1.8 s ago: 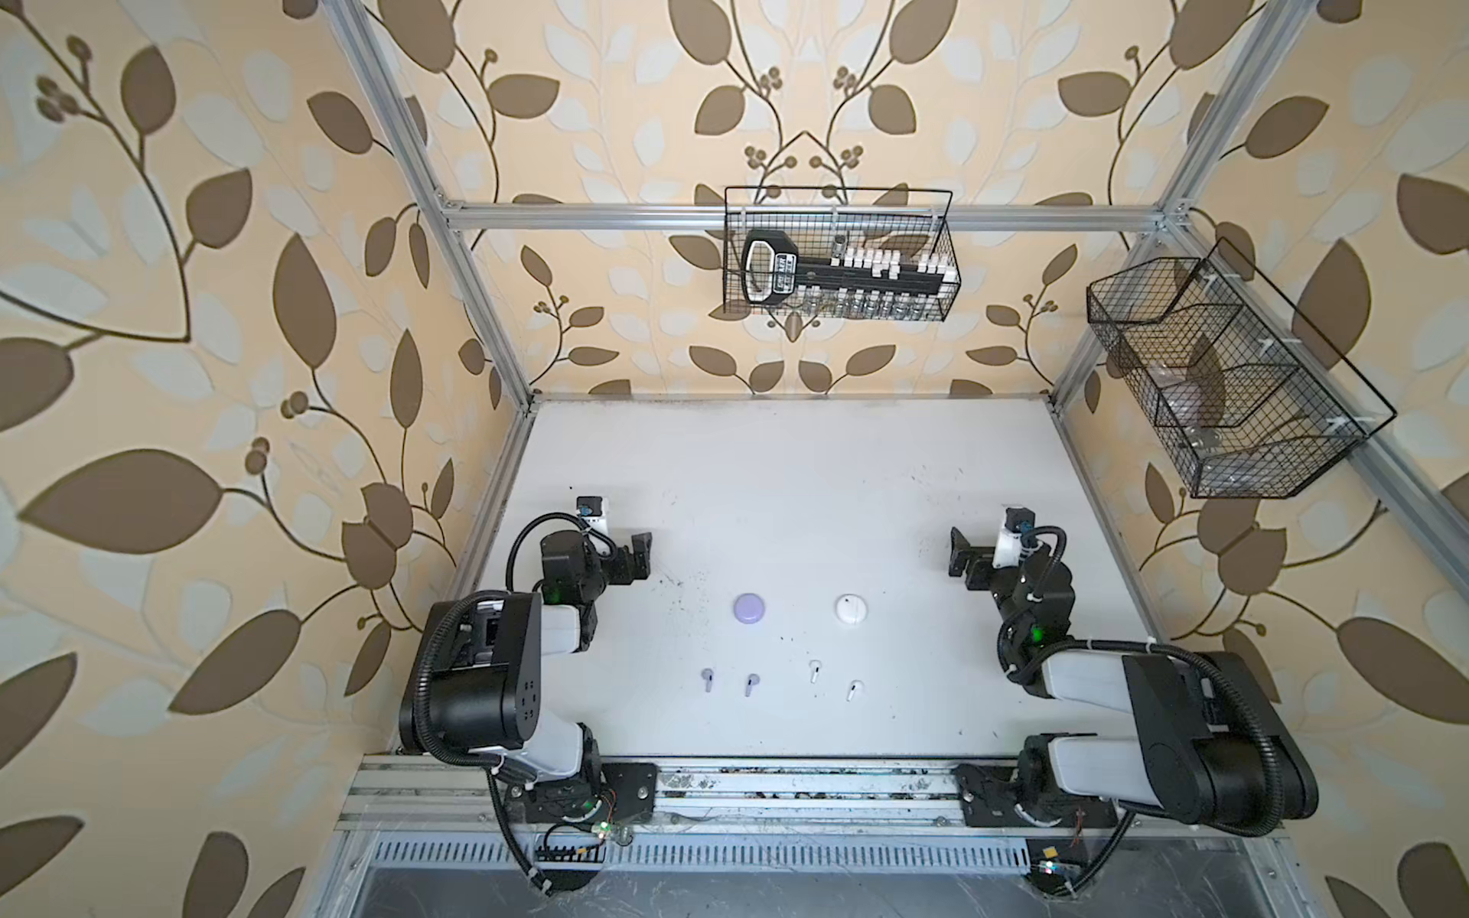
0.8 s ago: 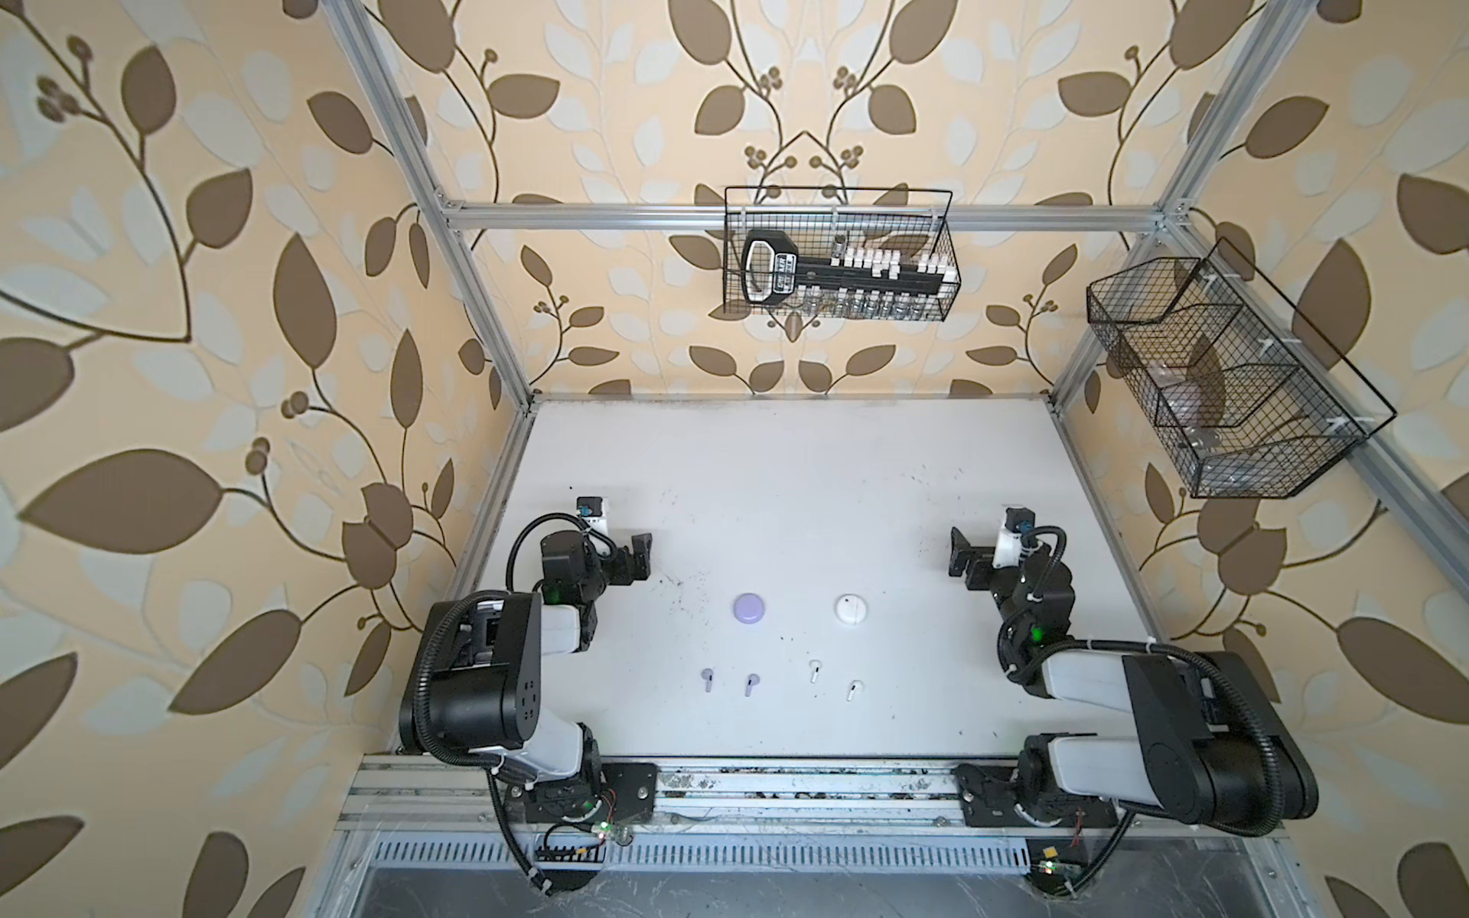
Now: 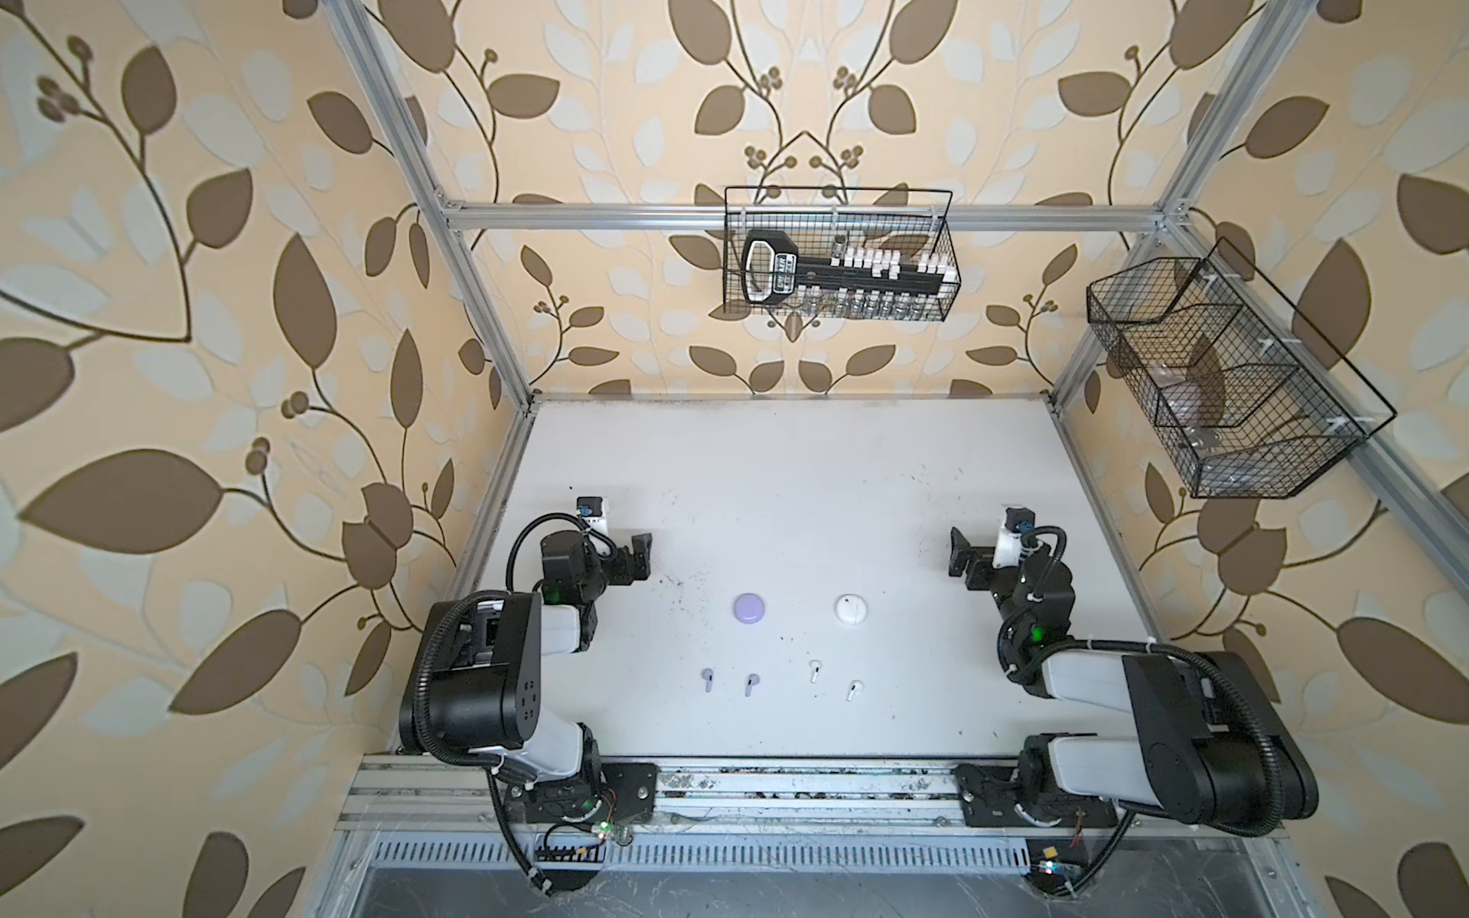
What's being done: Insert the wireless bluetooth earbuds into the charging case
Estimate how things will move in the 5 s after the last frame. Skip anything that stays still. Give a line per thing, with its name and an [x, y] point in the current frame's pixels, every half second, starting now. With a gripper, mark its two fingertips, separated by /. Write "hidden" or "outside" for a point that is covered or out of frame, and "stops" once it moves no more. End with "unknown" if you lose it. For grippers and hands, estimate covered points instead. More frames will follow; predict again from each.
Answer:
robot's left gripper: [597, 540]/[648, 539] [597, 540]/[648, 539] [587, 513]/[640, 511] [611, 486]/[664, 488] [671, 506]/[716, 525] [700, 520]/[745, 546] stops
robot's right gripper: [953, 531]/[1010, 530] [954, 531]/[1011, 530] [978, 499]/[1038, 510] [978, 495]/[1038, 524] [872, 541]/[935, 550] [838, 583]/[895, 594] [826, 602]/[872, 612] stops

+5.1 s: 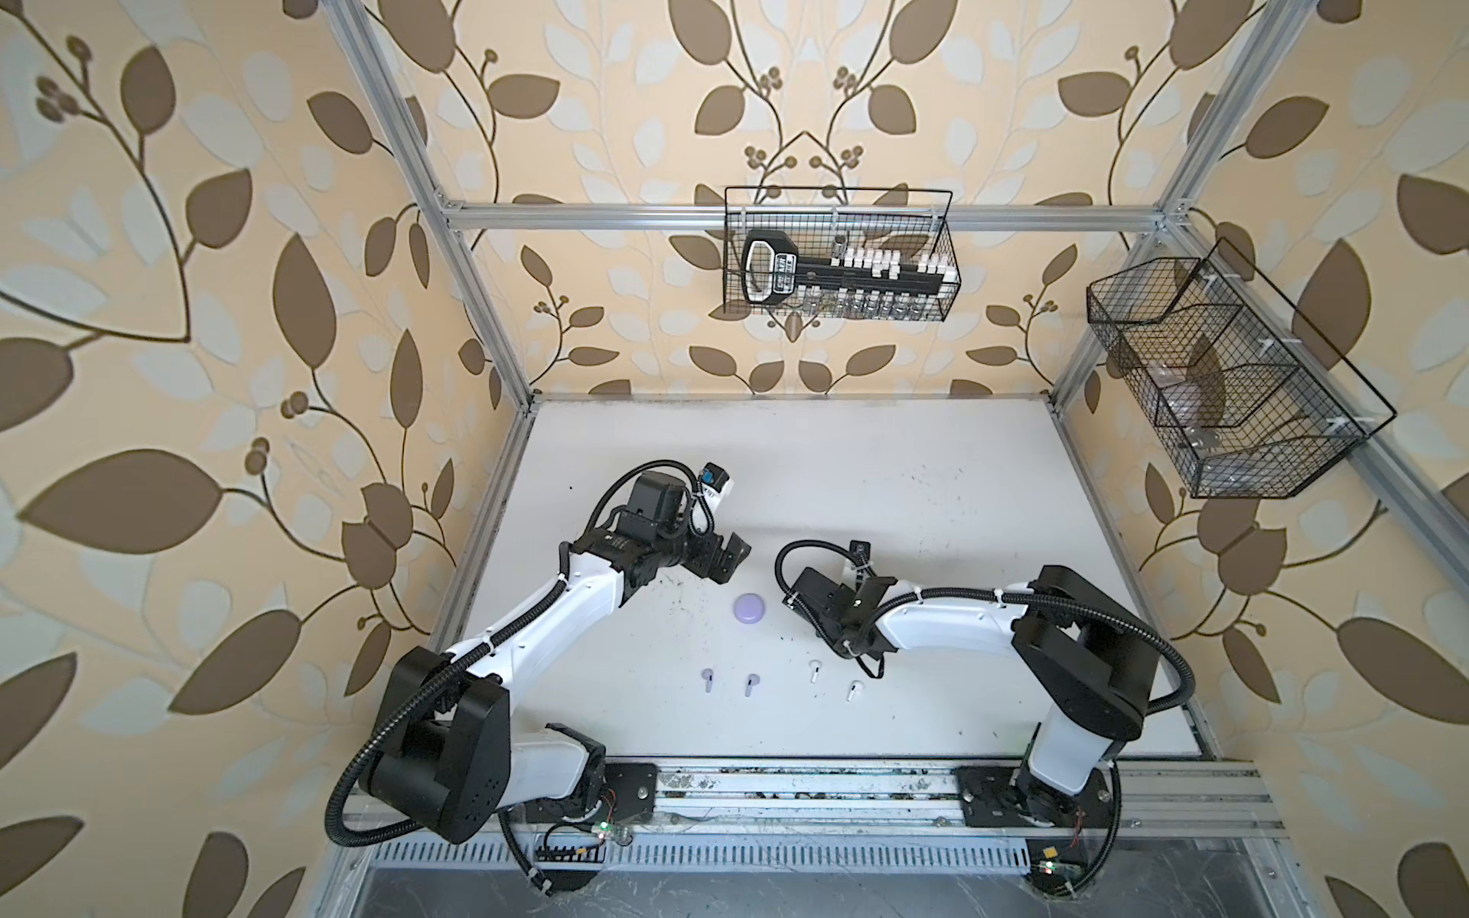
white round charging case: hidden hidden hidden hidden [809, 592] [797, 590] [784, 588] [775, 590] stops
robot's left gripper: [701, 524]/[747, 551] [701, 524]/[747, 551] [700, 526]/[746, 553] [700, 529]/[746, 556] [713, 522]/[756, 550] [743, 551]/[772, 573] [755, 567]/[777, 583] [762, 577]/[777, 588] stops
robot's right gripper: [835, 610]/[866, 615] [836, 609]/[864, 613] [831, 606]/[857, 609] [818, 607]/[844, 604] [797, 600]/[822, 590] [785, 601]/[810, 588] [769, 593]/[794, 579] [760, 594]/[785, 578] stops

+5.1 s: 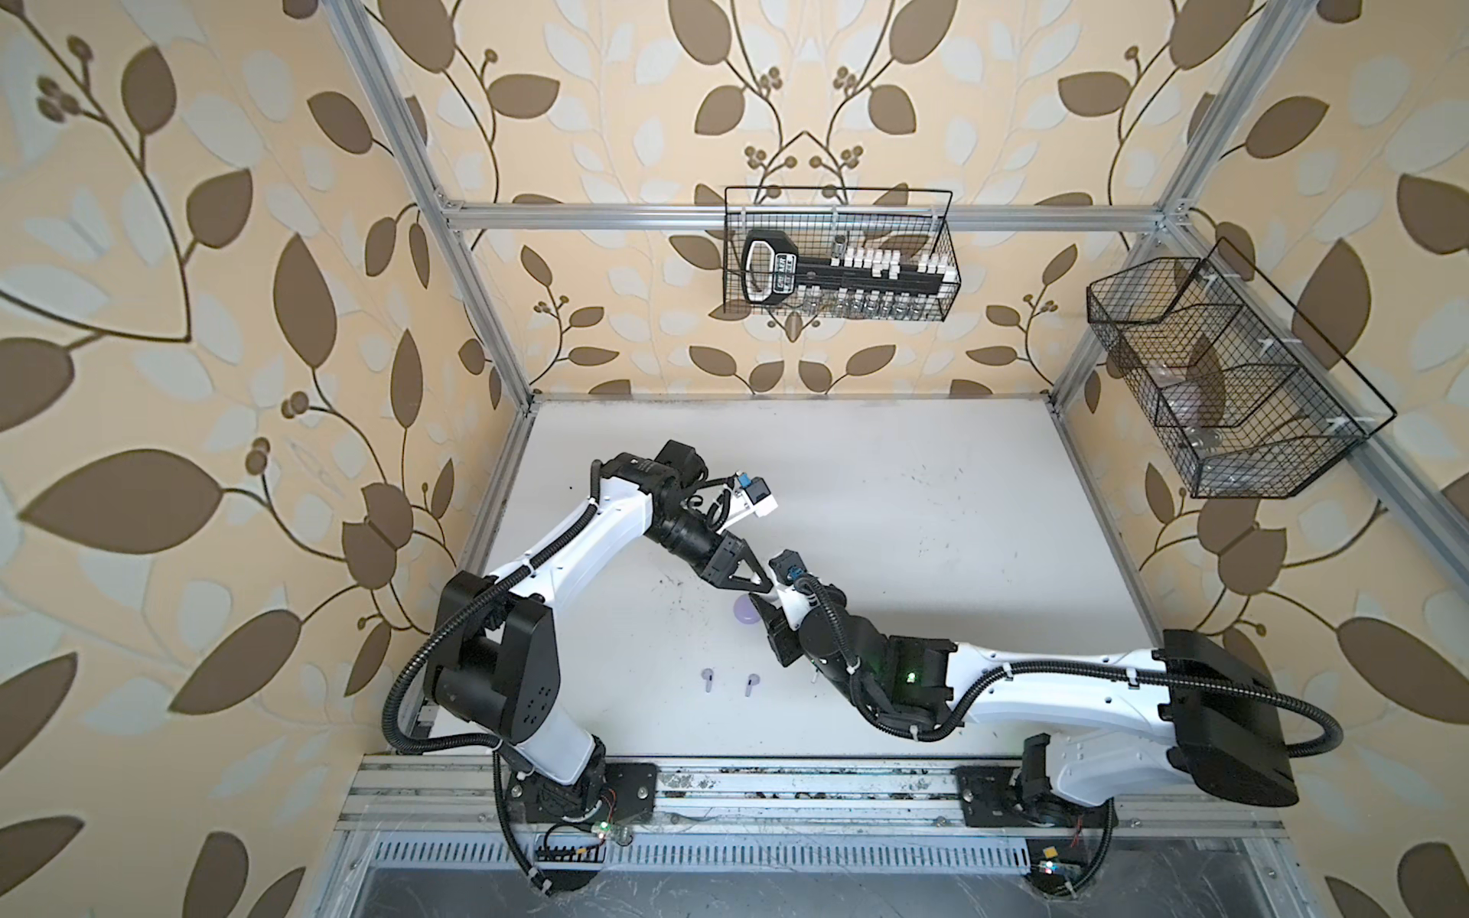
robot's right gripper: [753, 595]/[778, 577] [745, 604]/[787, 572] [785, 604]/[835, 575] [817, 593]/[861, 581] [818, 599]/[860, 591] [811, 604]/[854, 595] [805, 607]/[849, 599] [792, 596]/[837, 590] [788, 580]/[833, 579] [785, 587]/[829, 586] [788, 599]/[833, 598]

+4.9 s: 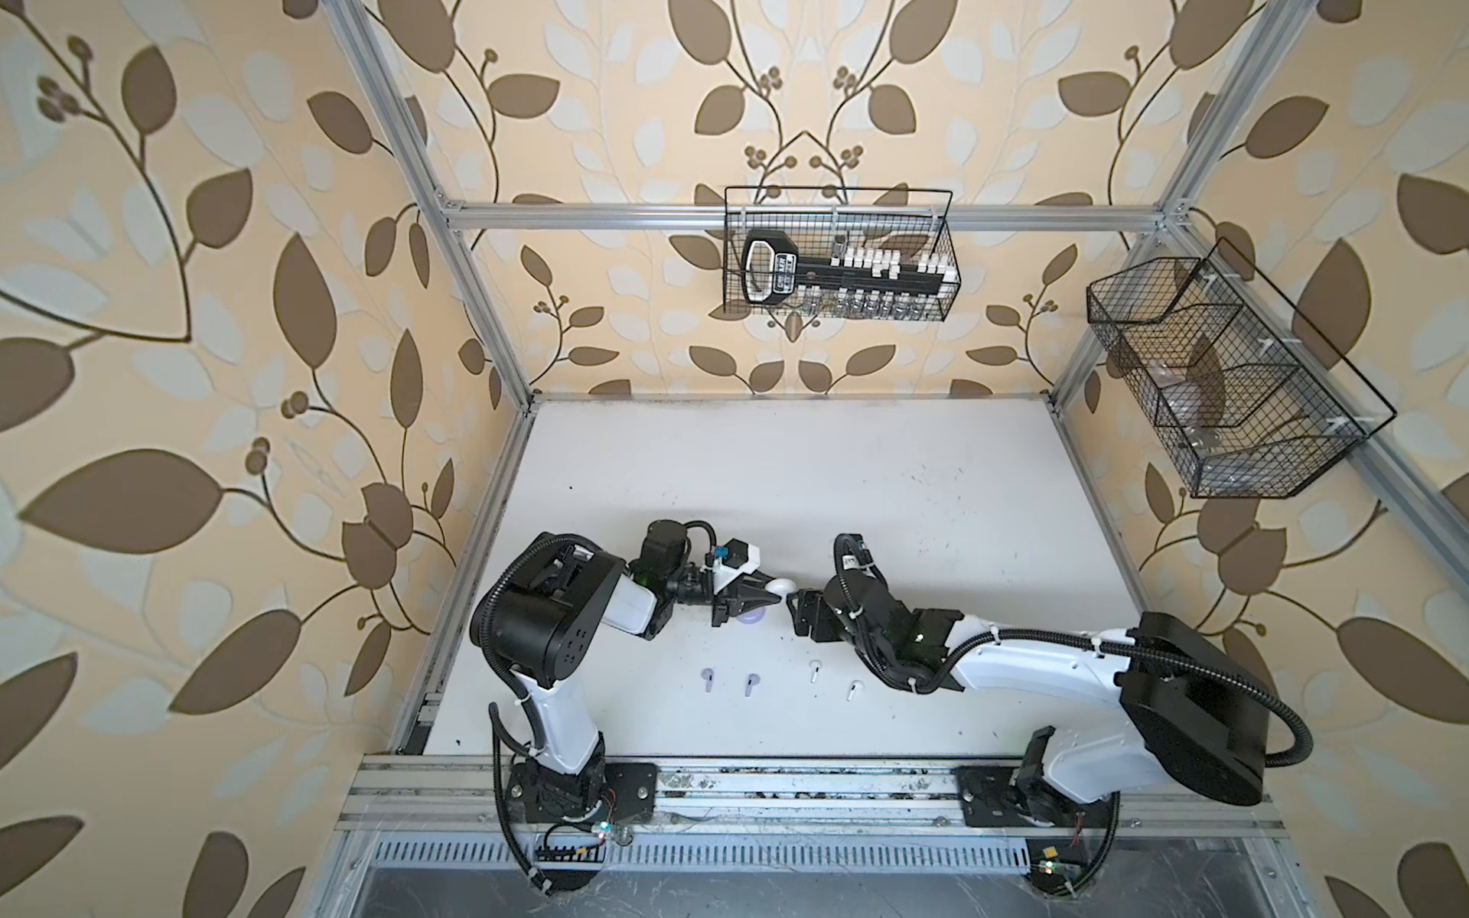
robot's right gripper: [789, 600]/[833, 599] [788, 597]/[832, 596] [792, 590]/[836, 591] [794, 585]/[838, 586] [799, 576]/[842, 579] [806, 572]/[851, 575] [823, 622]/[872, 626] [832, 669]/[876, 681] [841, 677]/[872, 689] [844, 682]/[871, 692] [834, 681]/[860, 688]

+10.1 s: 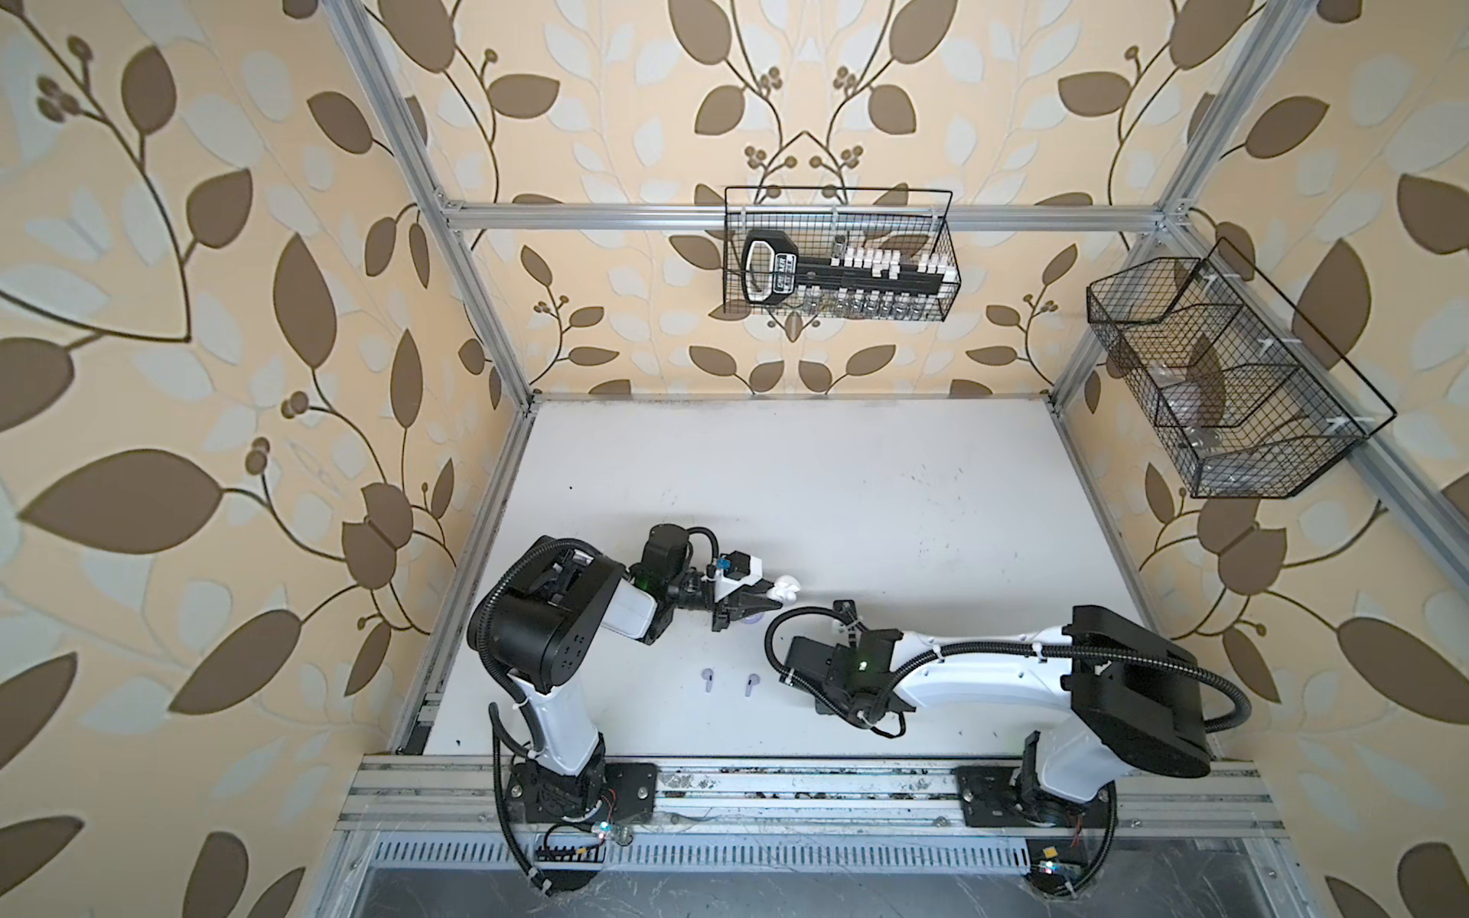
robot's right gripper: [836, 688]/[851, 688] [836, 689]/[850, 688] [836, 691]/[850, 690] [837, 692]/[850, 691] [837, 691]/[849, 690] [838, 691]/[848, 691] [839, 683]/[848, 683] [831, 650]/[838, 650] [819, 615]/[826, 615] [806, 585]/[813, 586] [797, 563]/[803, 564]

